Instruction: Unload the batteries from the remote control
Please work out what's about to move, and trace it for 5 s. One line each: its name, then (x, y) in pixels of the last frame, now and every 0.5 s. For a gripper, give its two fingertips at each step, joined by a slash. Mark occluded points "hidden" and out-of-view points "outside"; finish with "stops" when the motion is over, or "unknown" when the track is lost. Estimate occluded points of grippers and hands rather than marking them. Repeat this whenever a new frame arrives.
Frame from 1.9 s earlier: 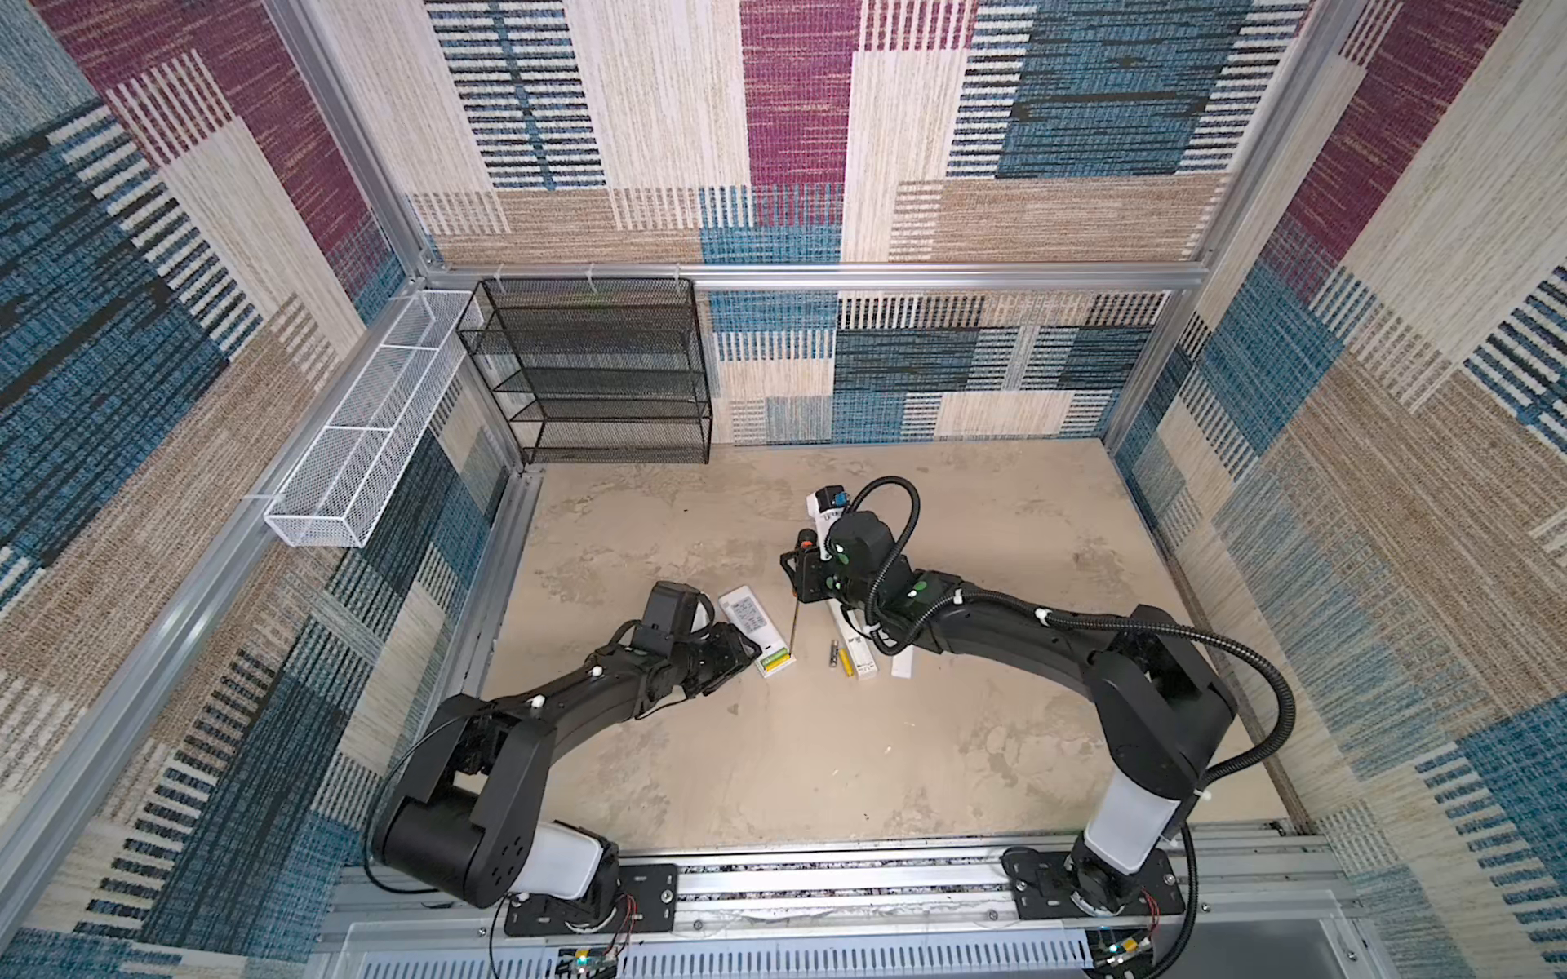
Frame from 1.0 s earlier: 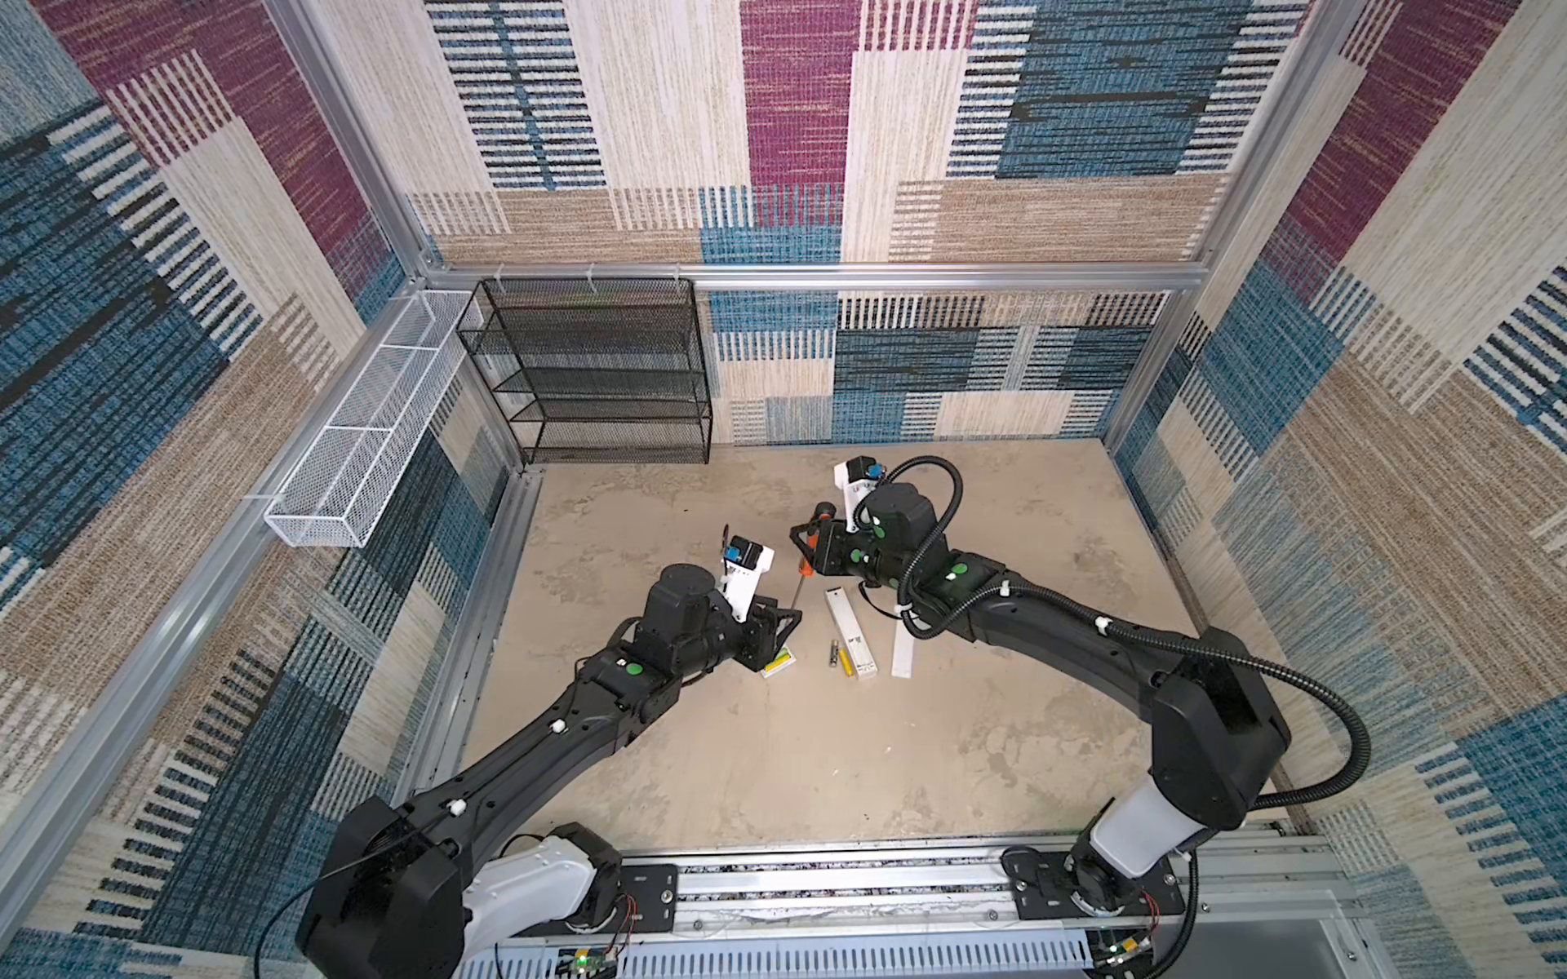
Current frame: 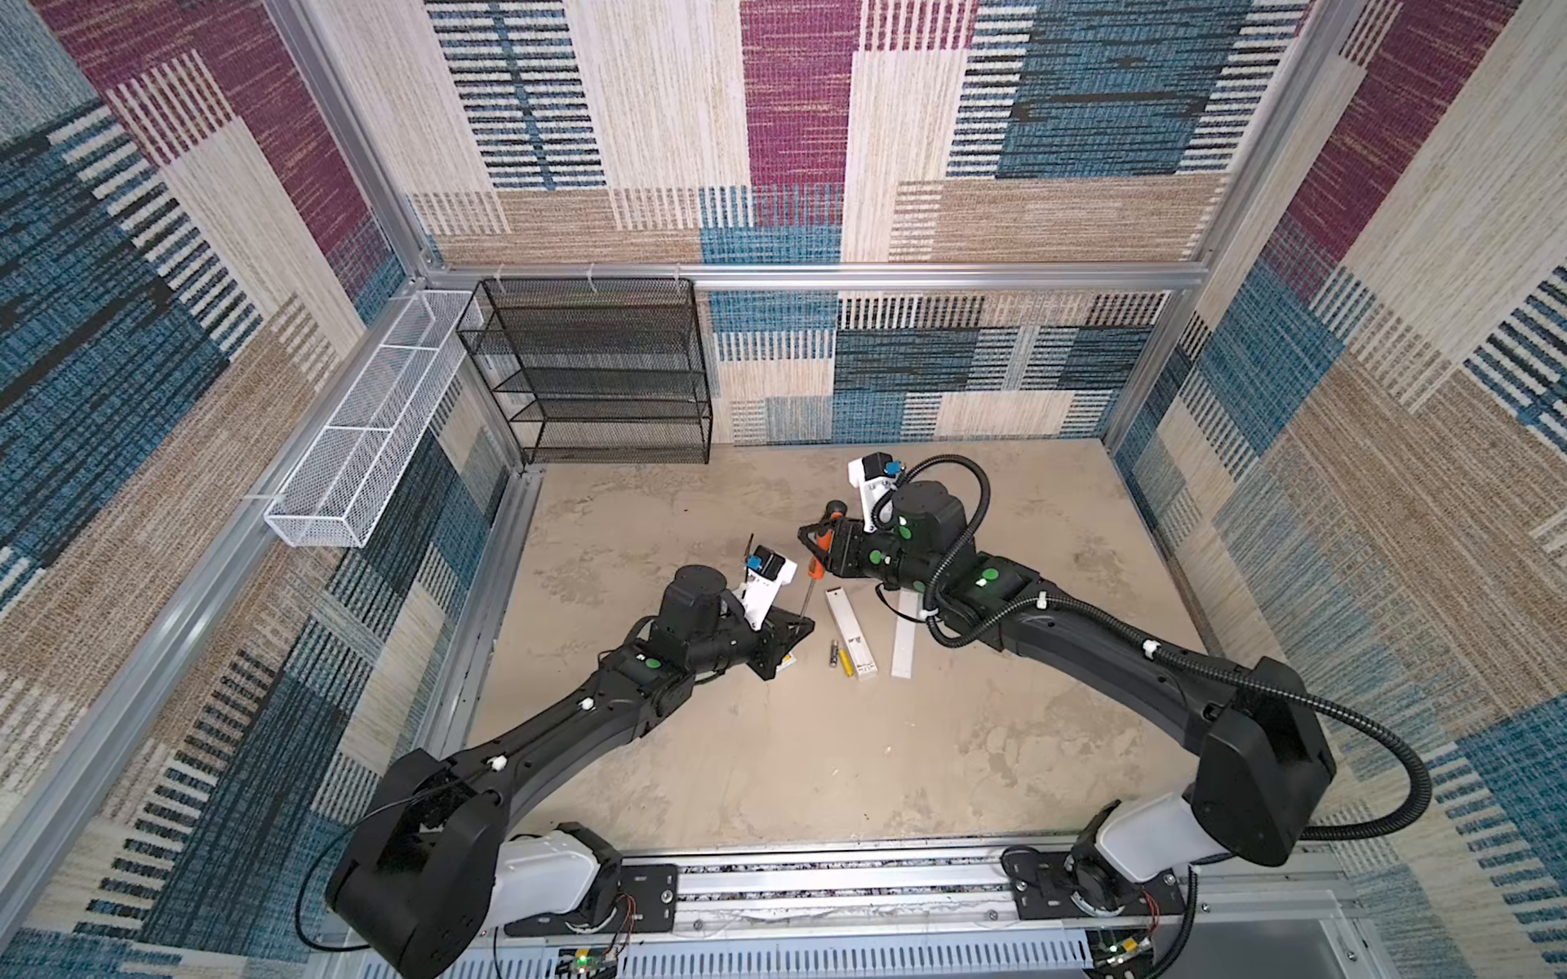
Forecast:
orange and black screwdriver: (818, 560) (814, 562) (811, 563) (808, 564) (804, 565) (802, 574) (799, 586) stops
robot's left gripper: (809, 622)/(811, 624) (802, 620)/(804, 621) (796, 621)/(798, 622) (794, 628)/(797, 630) (790, 629)/(792, 631) (762, 610)/(795, 633) (732, 645)/(763, 647) (734, 648)/(755, 637) (737, 669)/(755, 656) stops
robot's right gripper: (799, 533)/(813, 534) (785, 553)/(802, 554) (784, 554)/(793, 554) (777, 539)/(790, 539) (773, 547)/(784, 547) (774, 539)/(785, 538) (776, 559)/(791, 553) (768, 563)/(782, 556) stops

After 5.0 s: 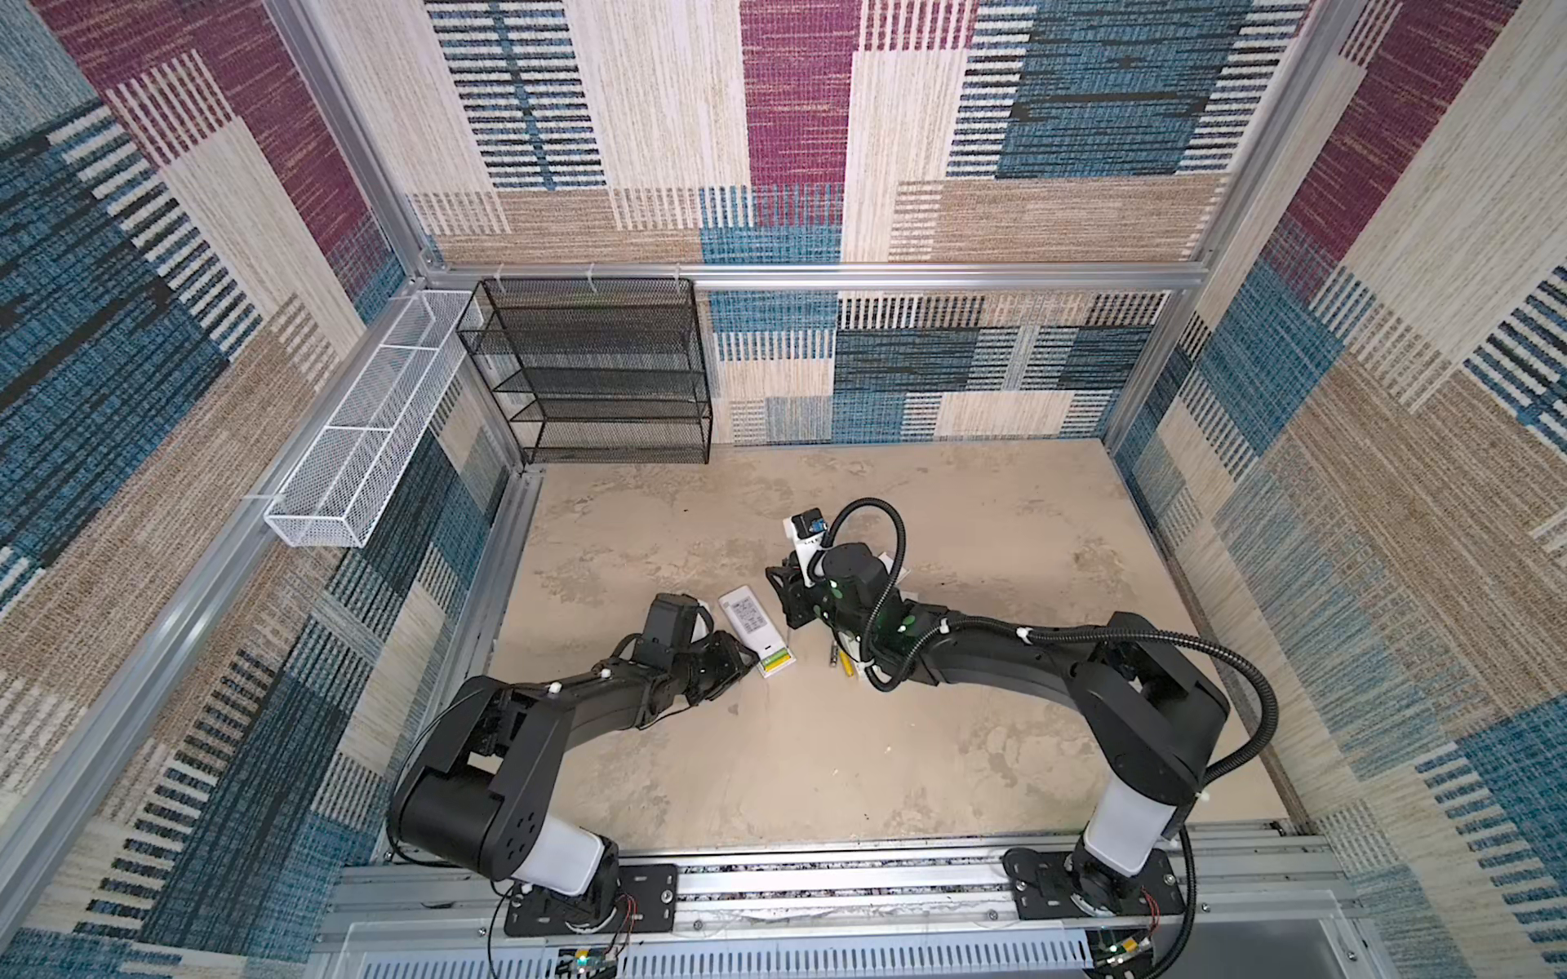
white remote control with yellow batteries: (757, 631) (757, 631) (757, 631) (757, 629) (761, 638) (777, 666) (785, 673) (782, 673) (771, 662) (753, 635) (743, 633)
orange and black screwdriver: (793, 595) (791, 595) (791, 595) (791, 595) (793, 599) (803, 614) (813, 619) (822, 617) (828, 605) (832, 579) (836, 555)
robot's left gripper: (744, 669)/(758, 658) (745, 670)/(758, 659) (754, 670)/(762, 663) (761, 670)/(764, 667) (758, 669)/(770, 657) (757, 663)/(767, 652) (777, 662)/(783, 654) (771, 661)/(775, 655) (758, 656)/(762, 650) (738, 624)/(750, 606) (707, 590)/(727, 581)
robot's right gripper: (767, 572)/(782, 565) (766, 574)/(781, 567) (765, 574)/(780, 568) (763, 572)/(778, 566) (768, 576)/(782, 571) (772, 584)/(786, 579) (785, 586)/(799, 583) (801, 581)/(815, 581) (811, 566)/(824, 568) (813, 532)/(827, 532) (816, 509)/(830, 509)

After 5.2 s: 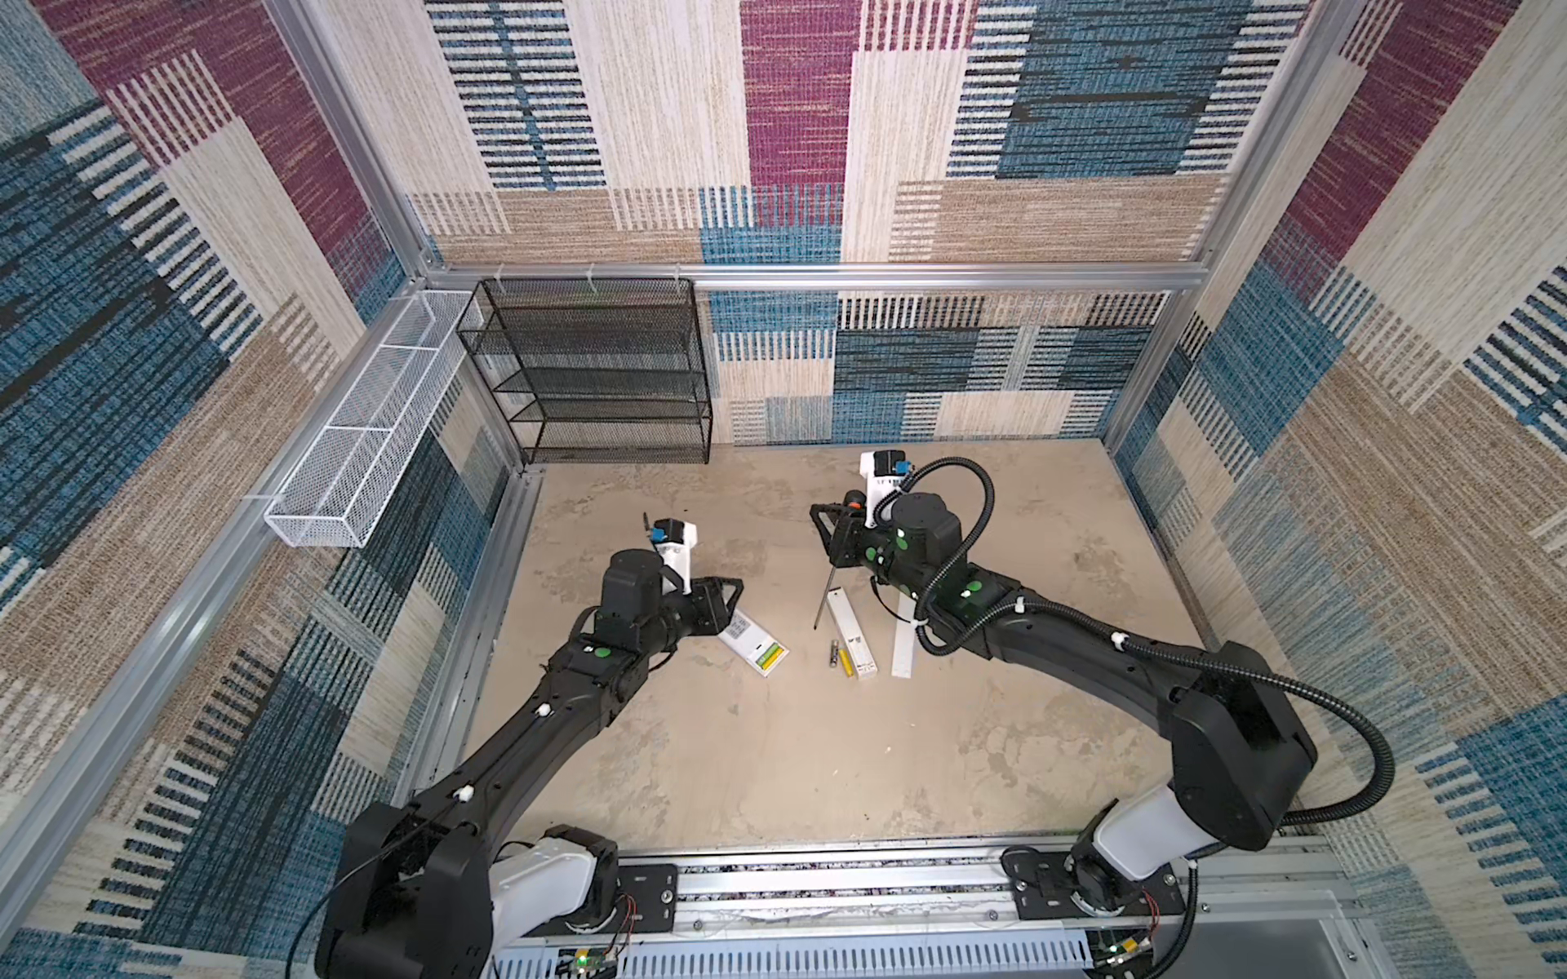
orange and black screwdriver: (837, 551) (841, 551) (846, 547) (841, 548) (819, 571) (798, 592) (792, 597) stops
robot's left gripper: (722, 586)/(743, 585) (811, 607)/(832, 624) (820, 613)/(822, 615) (807, 609)/(809, 611) (755, 595)/(801, 629) (707, 657)/(739, 645) (731, 662)/(750, 643) stops
robot's right gripper: (814, 508)/(828, 508) (813, 515)/(826, 516) (810, 519)/(830, 522) (802, 537)/(812, 537) (804, 538)/(817, 536) (767, 573)/(781, 564) (757, 585)/(768, 573) stops

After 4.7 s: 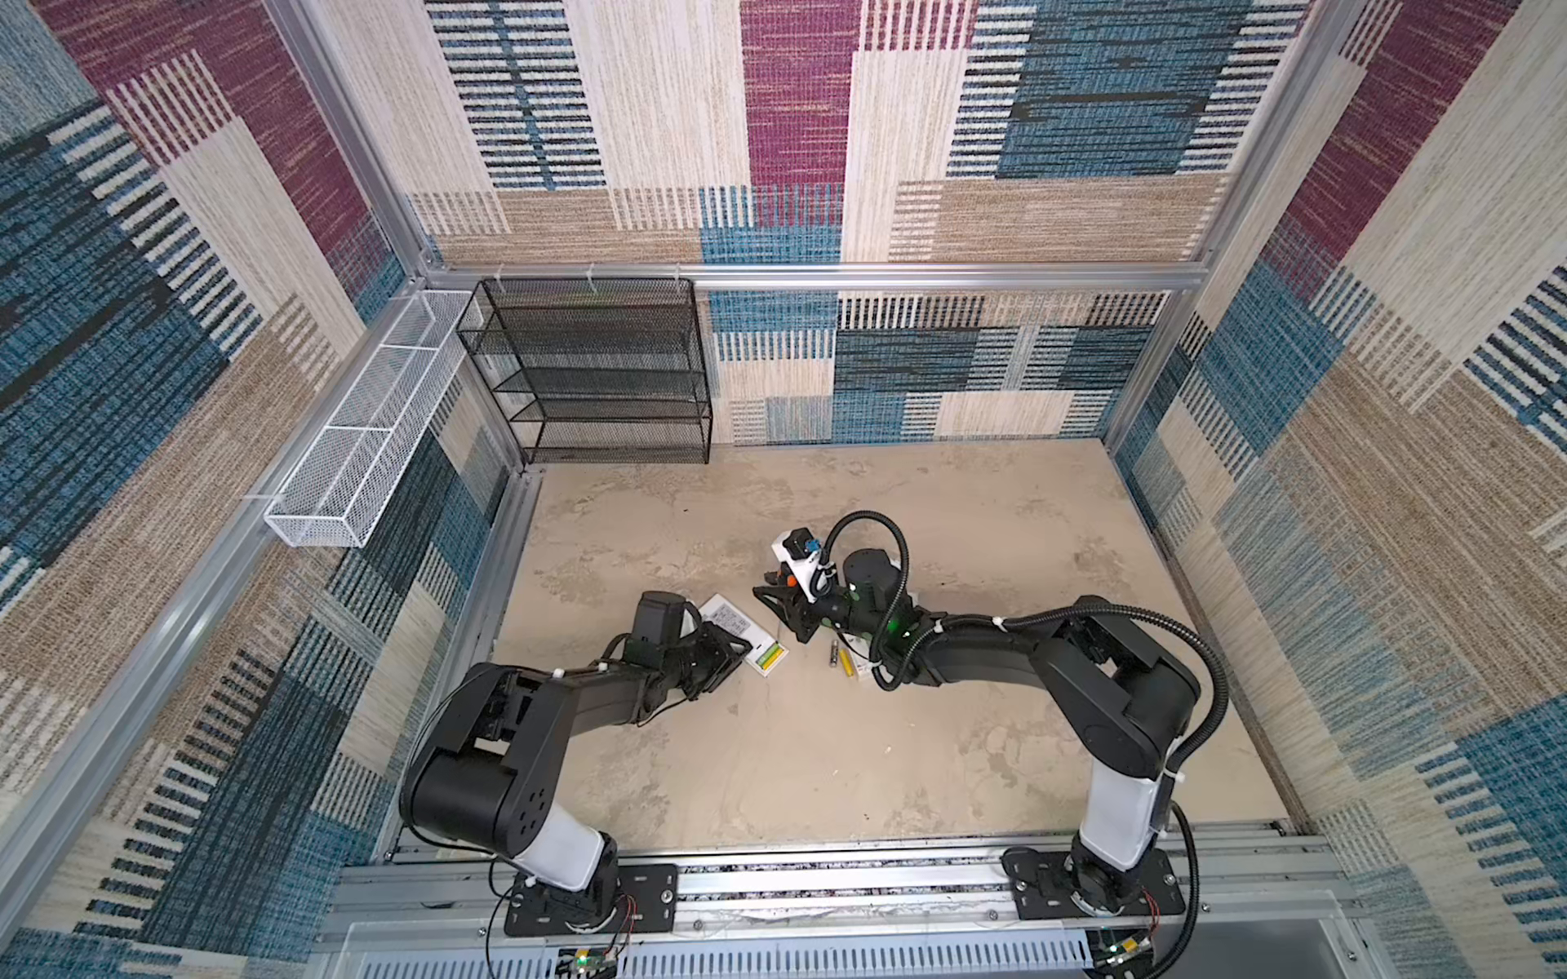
orange and black screwdriver: (786, 600) (781, 595) (781, 592) (800, 592) (818, 592) (820, 597) (818, 595) (804, 595) (799, 596) (792, 596) (786, 595)
robot's right gripper: (754, 592)/(765, 580) (749, 588)/(760, 577) (747, 585)/(758, 574) (775, 574)/(787, 569) (793, 569)/(805, 569) (798, 576)/(808, 578) (795, 571)/(805, 571) (773, 569)/(785, 562) (769, 578)/(780, 570) (760, 581)/(771, 571) (749, 587)/(759, 576)

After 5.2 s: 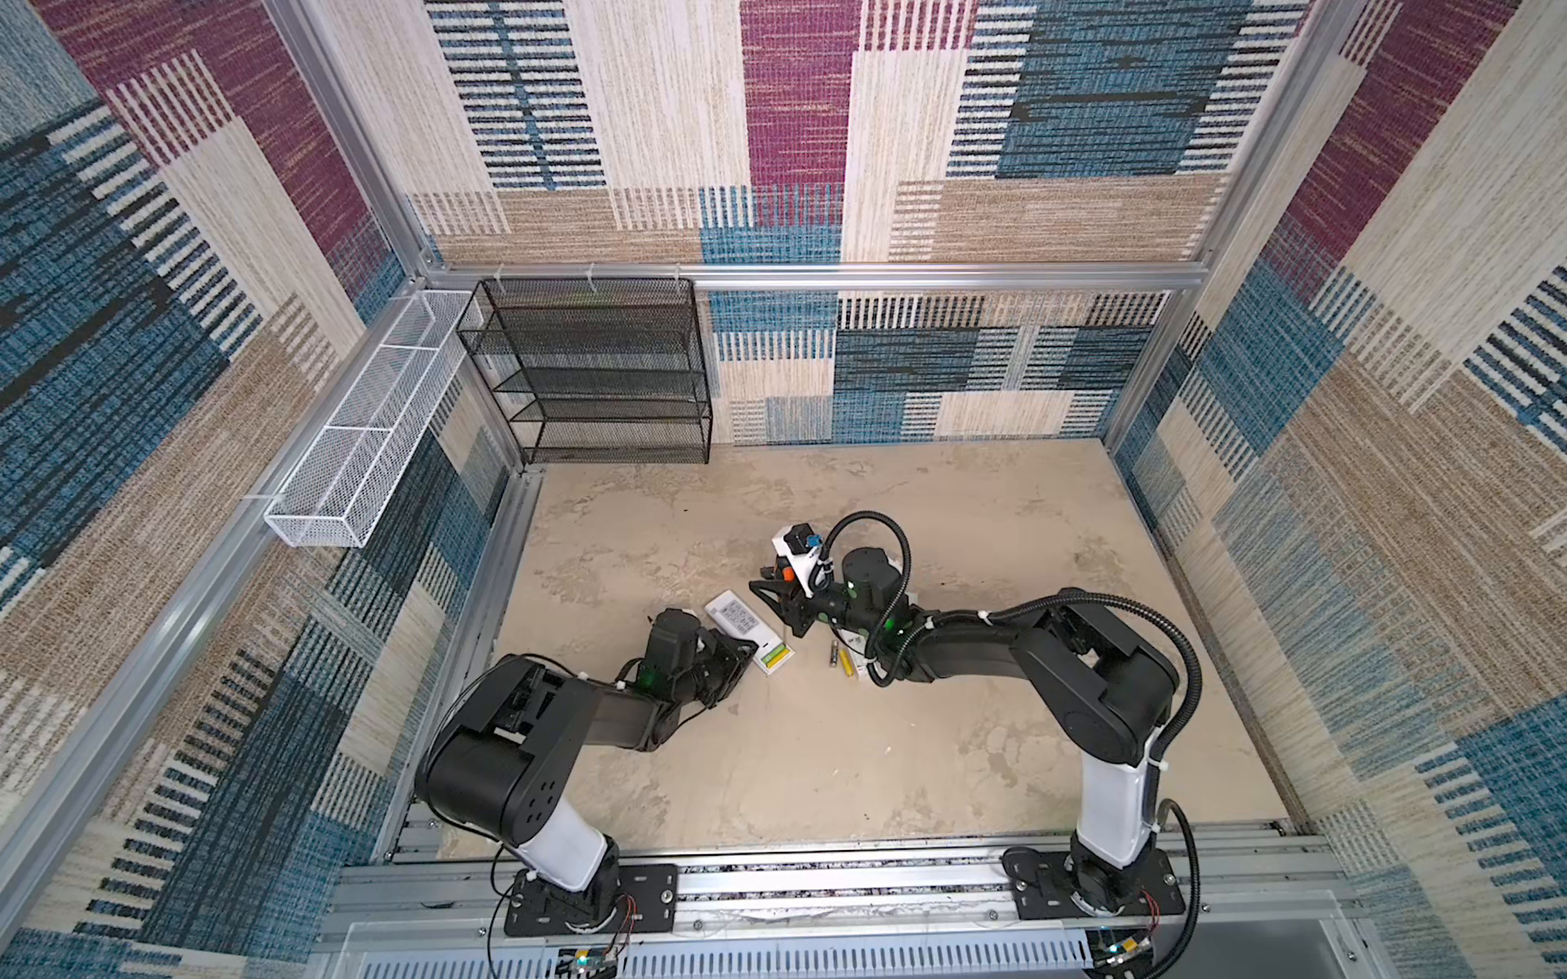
orange and black screwdriver: (786, 595) (798, 593) (810, 591) (820, 589) (817, 583) (810, 582) (802, 586) (796, 594) (796, 601) (802, 606) (824, 603)
robot's right gripper: (750, 588)/(760, 576) (760, 584)/(770, 574) (781, 571)/(790, 567) (789, 576)/(797, 575) (789, 568)/(797, 567) (781, 560)/(792, 557) (774, 566)/(785, 561) (761, 577)/(775, 569) (750, 591)/(764, 581) (773, 589)/(786, 582) (806, 576)/(817, 576)

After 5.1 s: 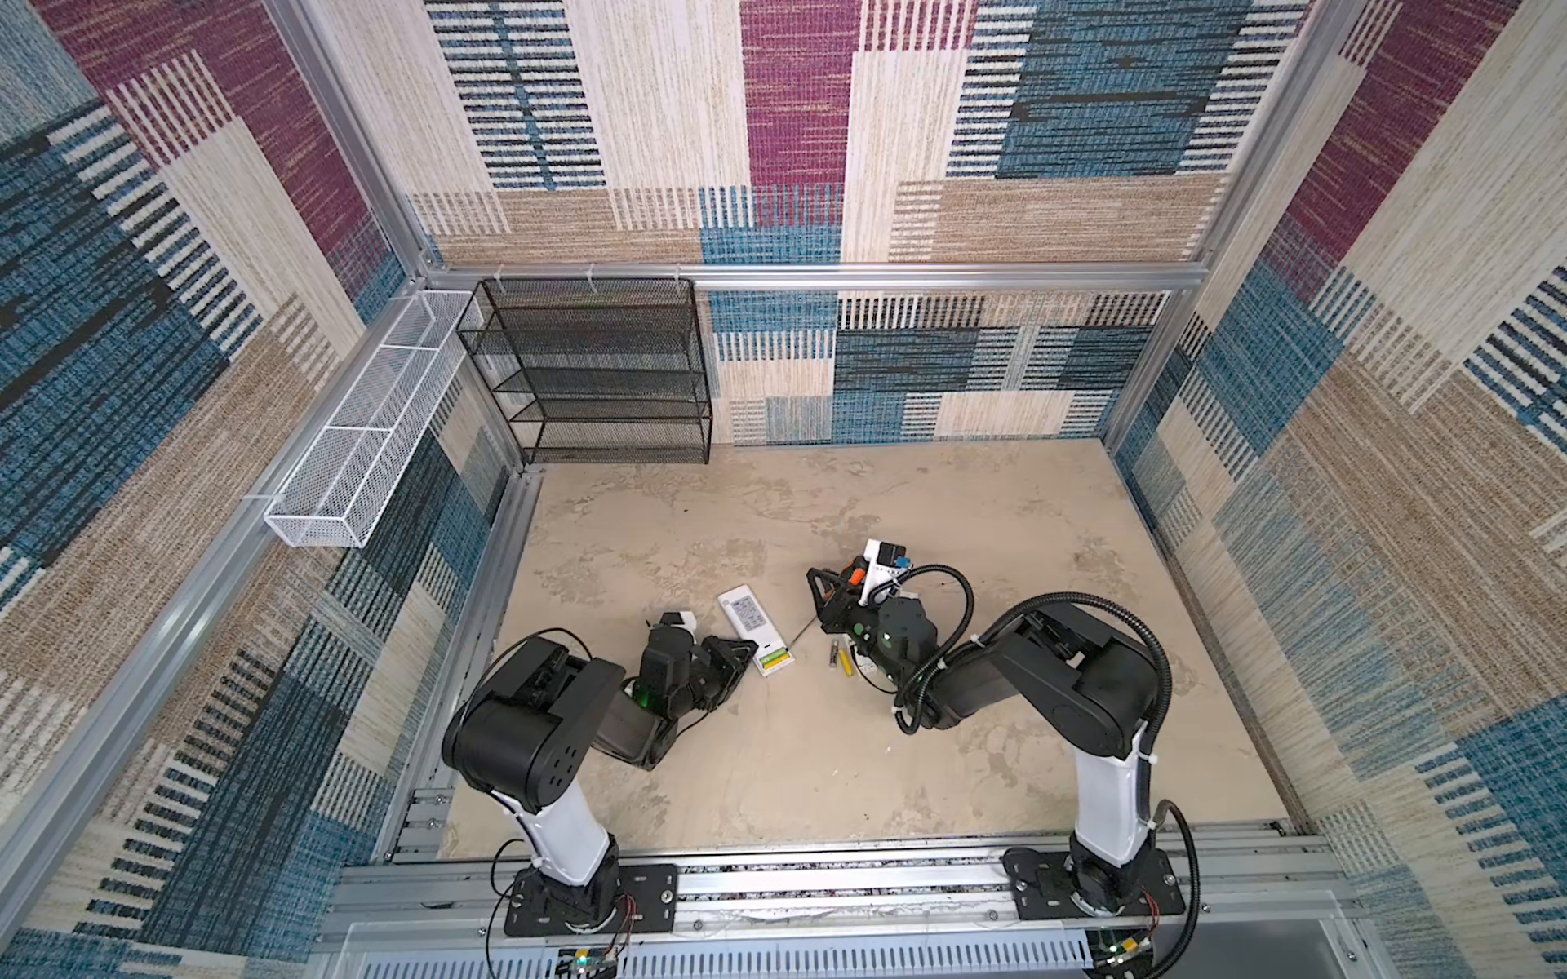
orange and black screwdriver: (828, 602) (830, 609) (823, 597) (815, 594) (809, 595) (806, 589) (801, 589) (796, 592) (791, 595) (802, 601) (813, 608)
robot's right gripper: (808, 575)/(819, 576) (809, 587)/(818, 590) (802, 567)/(814, 567) (790, 571)/(803, 567) (784, 575)/(797, 571) (780, 562)/(794, 558) (776, 571)/(789, 567) (770, 575)/(783, 571) (763, 576)/(777, 570) (762, 585)/(778, 579) (774, 600)/(789, 594)

